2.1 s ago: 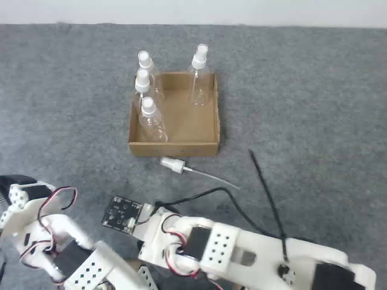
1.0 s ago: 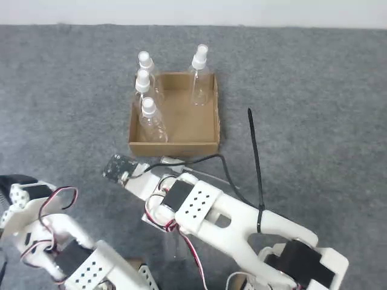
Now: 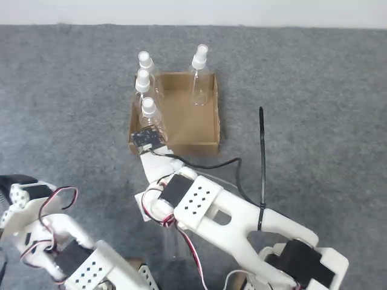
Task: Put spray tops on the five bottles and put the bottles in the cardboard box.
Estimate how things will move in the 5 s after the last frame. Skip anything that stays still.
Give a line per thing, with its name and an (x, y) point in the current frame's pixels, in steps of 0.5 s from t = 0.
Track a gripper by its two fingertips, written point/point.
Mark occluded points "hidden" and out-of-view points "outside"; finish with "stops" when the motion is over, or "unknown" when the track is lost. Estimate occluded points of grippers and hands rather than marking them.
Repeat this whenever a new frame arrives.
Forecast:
clear plastic bottle: (174, 234) (174, 234) (174, 234) (175, 237) (176, 241) (181, 233) (187, 220) (190, 220) (191, 219) hidden hidden
right gripper: (160, 222)/(192, 205) (159, 219)/(194, 208) (159, 217)/(195, 210) (159, 220)/(191, 213) (161, 222)/(185, 216) (166, 220)/(184, 211) (171, 217)/(187, 204) (171, 216)/(189, 204) (172, 217)/(191, 205) stops

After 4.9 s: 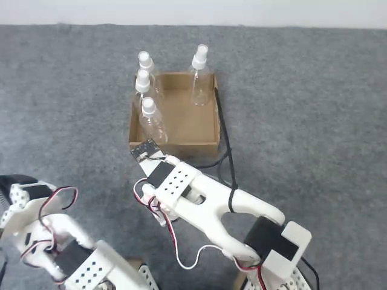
clear plastic bottle: hidden hidden hidden hidden hidden hidden (205, 192) (199, 176) (198, 166) (230, 134) (232, 134)
left gripper: (0, 176)/(0, 181) (0, 176)/(0, 181) (0, 176)/(0, 181) (1, 176)/(1, 180) (7, 171)/(6, 176) (13, 167)/(11, 171) (19, 163)/(16, 167) (24, 162)/(22, 165) (26, 161)/(24, 164) (79, 167)/(76, 170) (97, 162)/(93, 163)
right gripper: (174, 218)/(192, 205) (172, 216)/(190, 203) (170, 215)/(189, 201) (170, 213)/(190, 199) (177, 203)/(198, 191) (184, 192)/(207, 184) (188, 182)/(214, 176) (184, 173)/(212, 165) (183, 169)/(215, 156) (215, 129)/(247, 124) (216, 130)/(248, 124)

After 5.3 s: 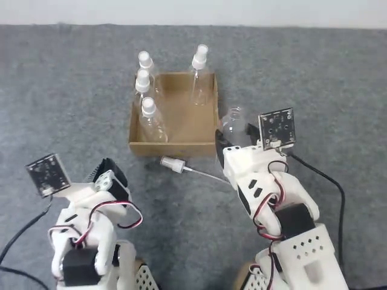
clear plastic bottle: (233, 134) (235, 130) (236, 129) (238, 128) (240, 127) stops
left gripper: (108, 158)/(104, 159) (110, 155)/(106, 155) (109, 151)/(105, 152) (115, 151)/(111, 153) (128, 153)/(124, 154) (140, 154)/(135, 156) (152, 156)/(146, 159) (163, 157)/(155, 162) (171, 158)/(158, 168) (177, 159)/(161, 173) (178, 161)/(162, 174)
right gripper: (217, 130)/(249, 124) (220, 127)/(252, 122) (221, 126)/(253, 121) (222, 125)/(254, 121) (225, 125)/(257, 120) stops

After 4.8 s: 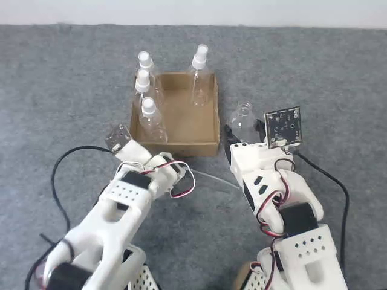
white spray top with tube: (187, 169) (186, 172) (185, 174) (181, 182) (179, 187) (176, 190) stops
left gripper: (178, 160)/(161, 174) (177, 162)/(163, 175) (177, 163)/(165, 175) (174, 167)/(165, 175) (172, 169)/(164, 176) (169, 171)/(161, 175) (174, 166)/(157, 176) (182, 157)/(159, 178) (183, 160)/(161, 180) (181, 165)/(161, 182) (174, 173)/(162, 182)

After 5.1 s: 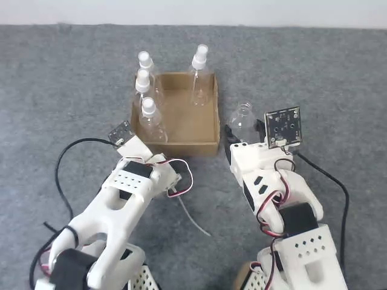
clear plastic bottle: (242, 126) (242, 126) (242, 127) (241, 129) (241, 129) (241, 129) (238, 131) (234, 133) (233, 135) (232, 138) (231, 141)
white spray top with tube: (175, 192) (176, 192) (173, 193) (172, 193) (170, 192) (162, 188) (157, 186) (152, 178) (144, 168) (142, 164) (140, 161)
left gripper: (172, 175)/(162, 182) (177, 170)/(162, 182) (170, 177)/(161, 184) (169, 178)/(160, 184) (167, 176)/(158, 183) (159, 173)/(150, 179) (152, 171)/(143, 178) (146, 163)/(138, 170) (139, 154)/(130, 160) (138, 149)/(129, 156) (137, 145)/(128, 152)
right gripper: (226, 125)/(258, 120) (226, 125)/(258, 120) (226, 126)/(258, 121) (226, 127)/(257, 123) (226, 127)/(257, 123) (226, 127)/(257, 123) (223, 129)/(255, 124) (219, 133)/(250, 125) (218, 135)/(249, 127) (217, 138)/(247, 129) (215, 141)/(246, 130)

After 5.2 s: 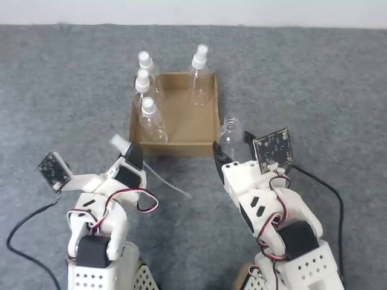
clear plastic bottle: (231, 142) (226, 147) (220, 151) (214, 156) (204, 162) (200, 165) (198, 169) (196, 172) stops
white spray top with tube: (139, 159) (124, 150) (109, 141) (95, 133) (85, 127) (78, 127) (81, 128) (92, 128) (102, 127) (108, 123) (115, 123)
left gripper: (137, 143)/(128, 150) (121, 132)/(112, 141) (105, 122)/(96, 132) (90, 113)/(82, 125) (79, 109)/(69, 123) (72, 110)/(61, 123) (78, 110)/(65, 124) (90, 110)/(75, 123) (102, 110)/(85, 122) (110, 106)/(92, 117) (117, 106)/(99, 117)
right gripper: (215, 142)/(245, 131) (209, 147)/(239, 134) (203, 151)/(232, 137) (196, 157)/(225, 140) (186, 164)/(213, 145) (183, 167)/(207, 145) (179, 172)/(202, 148) (177, 176)/(198, 151) stops

